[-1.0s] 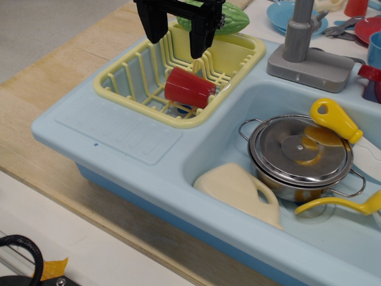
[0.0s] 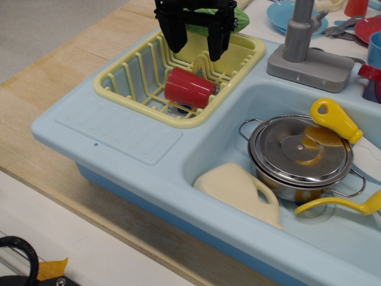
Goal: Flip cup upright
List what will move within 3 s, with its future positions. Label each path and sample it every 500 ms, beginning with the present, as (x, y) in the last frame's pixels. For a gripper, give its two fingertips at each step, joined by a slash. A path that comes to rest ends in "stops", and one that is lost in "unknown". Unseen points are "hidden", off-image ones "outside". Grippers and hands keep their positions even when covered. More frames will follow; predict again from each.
red plastic cup: (189, 88) (189, 88) (189, 88) (190, 88) (197, 90) (199, 89) (187, 76)
black robot gripper: (176, 52)/(214, 61) (161, 65)/(198, 72) (153, 76)/(190, 80) (167, 82)/(197, 86) (187, 79)/(201, 82) (201, 81)/(210, 84) (192, 72)/(201, 76)

